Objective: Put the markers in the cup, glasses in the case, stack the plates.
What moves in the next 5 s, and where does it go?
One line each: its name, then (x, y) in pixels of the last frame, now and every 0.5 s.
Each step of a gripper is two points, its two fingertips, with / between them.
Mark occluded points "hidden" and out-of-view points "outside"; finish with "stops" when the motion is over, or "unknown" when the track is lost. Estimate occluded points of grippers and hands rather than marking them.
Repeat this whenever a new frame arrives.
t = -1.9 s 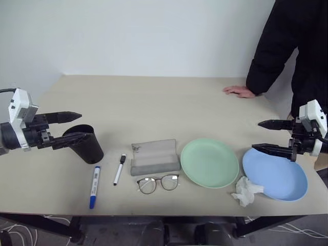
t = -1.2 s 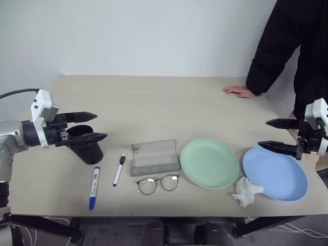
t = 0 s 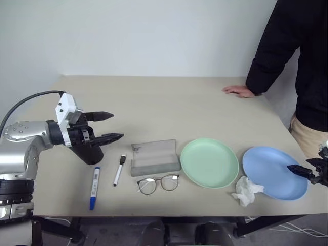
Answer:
blue plate: (275, 173) (275, 173) (275, 173) (276, 172) (276, 162) (265, 141) (232, 151) (214, 159) (212, 162) stops
left gripper: (114, 115)/(124, 135) (112, 120)/(122, 140) (110, 122)/(121, 141) (110, 121)/(121, 140) (109, 120)/(121, 139) (110, 119)/(122, 138) (109, 117)/(122, 136) (109, 115)/(121, 134) (109, 114)/(121, 133) (110, 112)/(122, 131) (110, 116)/(121, 134)
right gripper: (305, 160)/(287, 167) (304, 164)/(286, 169) (300, 167)/(290, 169) (296, 166)/(293, 165) (297, 153)/(295, 152) (288, 132)/(286, 131) (253, 139)/(251, 138) (234, 146)/(231, 146) (239, 145)/(235, 147) (262, 138)/(251, 147) (257, 160)/(249, 178)

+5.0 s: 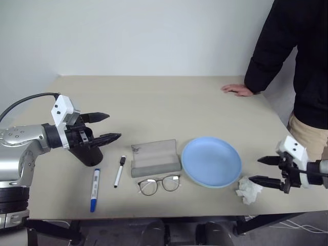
crumpled white tissue: (249, 191) (249, 191) (249, 190) (246, 153) (231, 131) (220, 148) (217, 153) stops
left gripper: (110, 116)/(121, 134) (109, 117)/(121, 136) (109, 116)/(120, 136) (109, 115)/(121, 134) (109, 113)/(121, 133) (115, 117)/(126, 137) (138, 125)/(145, 147) (156, 146)/(156, 172) (162, 159)/(162, 184) (163, 166)/(161, 188) (163, 170)/(161, 190)
right gripper: (257, 160)/(249, 178) (254, 180)/(246, 199) (254, 182)/(247, 196) (252, 150)/(245, 159) (238, 131)/(231, 136) (226, 136)/(219, 153) (228, 127)/(224, 149) (228, 124)/(225, 148) (222, 125)/(219, 148) (220, 125)/(217, 148) (219, 126)/(215, 148)

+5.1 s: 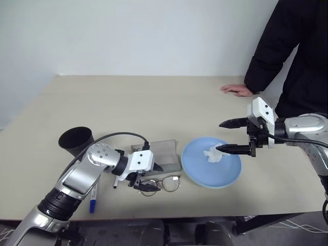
round-framed glasses: (159, 184) (159, 184) (159, 184) (159, 184) (162, 187) (169, 157) (159, 149) (159, 158) (157, 163) (157, 165) (157, 166)
left gripper: (163, 171)/(161, 190) (165, 172)/(162, 190) (165, 171)/(162, 189) (164, 178)/(162, 185) (164, 181)/(163, 183) (170, 151)/(169, 153) (160, 144)/(159, 146) (160, 153)/(159, 155) (158, 159)/(158, 161) (156, 149)/(157, 152) (154, 136)/(157, 141)
right gripper: (219, 126)/(215, 148) (218, 128)/(216, 151) (218, 133)/(220, 158) (217, 132)/(219, 158) (217, 133)/(219, 158) (216, 131)/(218, 157) stops

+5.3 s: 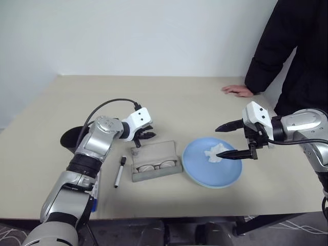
gray glasses case: (156, 161) (156, 161) (156, 161) (156, 162) (157, 165) (157, 167) stops
left gripper: (153, 128)/(156, 134) (155, 133)/(157, 137) (158, 137)/(159, 140) (157, 135)/(157, 137) (158, 143)/(157, 145) (158, 151)/(158, 153) (160, 160)/(160, 162) (149, 160)/(153, 163) (130, 158)/(142, 163) (111, 156)/(131, 162) (115, 160)/(133, 166)

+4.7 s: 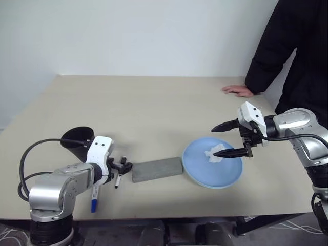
blue plate: (212, 162) (212, 162) (212, 162) (217, 163) (223, 163) (228, 163) stops
green plate: (210, 163) (210, 163) (210, 163) (215, 163) (222, 164) (228, 165) stops
crumpled white tissue: (217, 153) (217, 153) (217, 153) (220, 153) (224, 154) (228, 154) stops
gray glasses case: (157, 170) (158, 169) (158, 169) (162, 168) (167, 166) (171, 165) stops
black-capped white marker: (119, 171) (119, 171) (119, 171) (117, 146) (114, 116) (103, 84) (72, 68) (70, 92) (73, 109) (77, 124) (78, 147)
left gripper: (113, 159)/(132, 165) (116, 161)/(134, 167) (123, 161)/(127, 163) (119, 136)/(123, 138) (113, 105)/(118, 106) (101, 73)/(106, 74) (68, 55)/(73, 56) (66, 78)/(71, 79) (68, 95)/(73, 96) (71, 104)/(81, 106) (69, 102)/(97, 107)

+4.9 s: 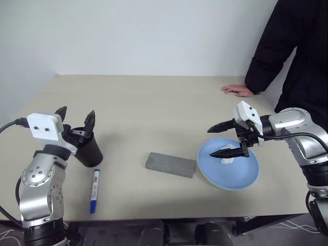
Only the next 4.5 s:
blue-capped white marker: (95, 191) (95, 191) (94, 192) (92, 192) (92, 192) (92, 192) (92, 192) (92, 193) (99, 177) (88, 118)
left gripper: (66, 106)/(94, 110) (81, 86)/(110, 95) (81, 115)/(110, 123) (78, 158)/(105, 162) (72, 177)/(99, 180) (80, 173)/(101, 177) (85, 172)/(104, 175) (91, 176)/(100, 178) (101, 160)/(108, 161) (85, 101)/(92, 103)
right gripper: (207, 132)/(210, 155) (207, 132)/(210, 155) (206, 129)/(209, 151) (204, 124)/(208, 146) (203, 122)/(207, 145) (202, 123)/(206, 145) (201, 123)/(206, 145) (200, 123)/(205, 145) (199, 121)/(204, 144) (196, 121)/(201, 144)

